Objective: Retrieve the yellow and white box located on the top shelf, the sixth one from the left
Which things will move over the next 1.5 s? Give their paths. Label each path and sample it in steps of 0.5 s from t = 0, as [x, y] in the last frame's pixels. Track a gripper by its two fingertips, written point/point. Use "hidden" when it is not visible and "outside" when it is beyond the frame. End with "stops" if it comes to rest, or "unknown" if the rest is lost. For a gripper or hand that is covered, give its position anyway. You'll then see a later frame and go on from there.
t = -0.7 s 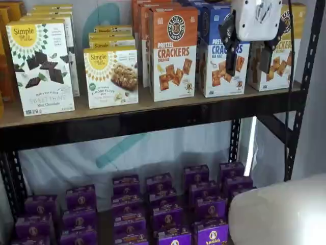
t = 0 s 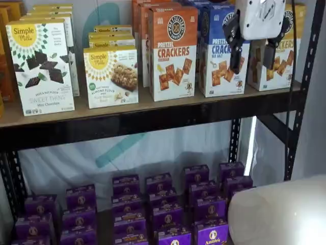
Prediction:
white gripper with black fingers: [235, 72]/[268, 68] [248, 63]/[279, 57] [264, 53]/[293, 46] [275, 46]/[304, 40]

